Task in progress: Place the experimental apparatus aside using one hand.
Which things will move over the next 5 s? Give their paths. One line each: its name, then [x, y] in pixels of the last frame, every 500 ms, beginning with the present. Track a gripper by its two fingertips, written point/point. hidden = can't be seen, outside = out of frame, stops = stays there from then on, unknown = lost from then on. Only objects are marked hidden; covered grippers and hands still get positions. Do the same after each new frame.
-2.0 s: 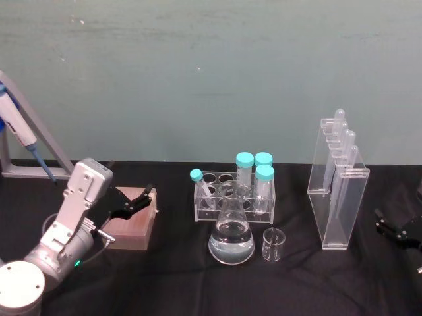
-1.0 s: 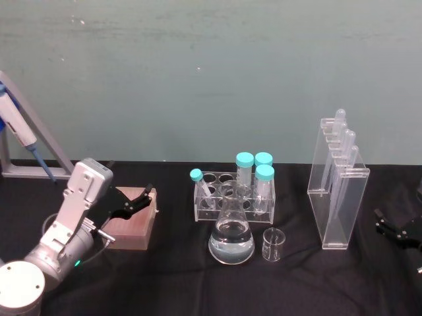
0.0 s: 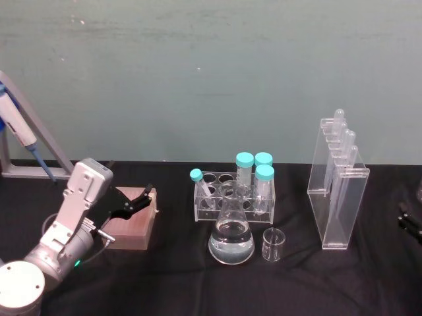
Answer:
robot's right gripper: [405, 206]/outside [407, 195]/outside [384, 180]/outside [357, 168]/[408, 154] [342, 164]/[392, 153] [335, 158]/[385, 150] [327, 154]/[376, 145] [330, 154]/[378, 147] [329, 156]/[376, 149] stops

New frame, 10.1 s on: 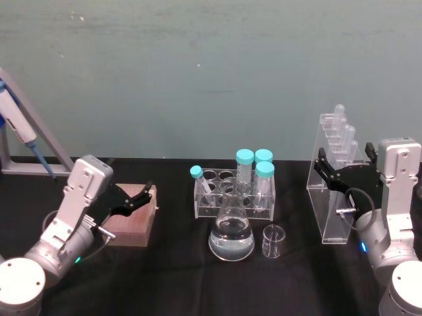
clear acrylic dropper rack: [338, 178] [337, 178] [336, 177] [336, 177] [335, 177] [338, 177] [343, 179] [348, 178] [355, 177] [366, 176] [377, 175]
robot's right gripper: [324, 154]/[369, 149] [326, 154]/[367, 149] [333, 153]/[360, 149] [333, 153]/[360, 150] [332, 152]/[359, 149] [335, 150]/[362, 148] [340, 149]/[368, 147] [344, 148]/[372, 146] [351, 147]/[379, 145] [362, 146]/[391, 144] [377, 145]/[406, 143]

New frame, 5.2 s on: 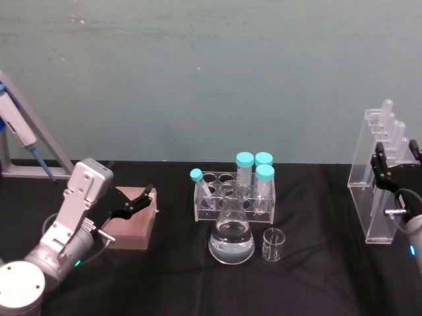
clear acrylic dropper rack: [382, 175] [395, 176] [406, 174] [415, 173] [419, 172] [420, 171] [421, 171] [421, 172] stops
robot's right gripper: [383, 146]/[412, 144] [399, 147]/outside [411, 148]/outside [421, 147]/outside outside outside outside outside outside stops

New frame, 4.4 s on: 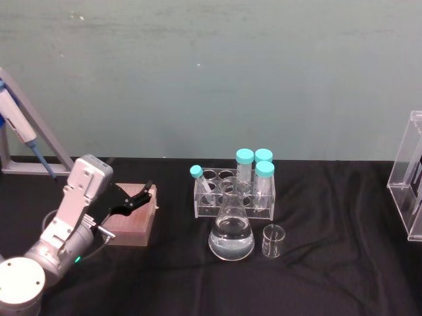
robot's right gripper: outside outside outside outside outside [421, 147]/outside outside [384, 136]/outside [342, 168]/[381, 148] [324, 196]/[356, 172] [309, 210]/[335, 182]

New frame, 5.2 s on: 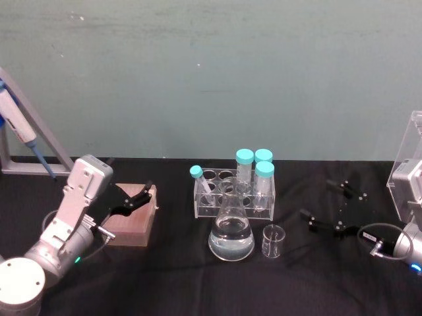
robot's right gripper: [304, 214]/[329, 186] [286, 224]/[308, 194] [273, 232]/[292, 200] [269, 240]/[287, 207] [268, 244]/[286, 211] [266, 248]/[283, 215] [265, 250]/[281, 217] stops

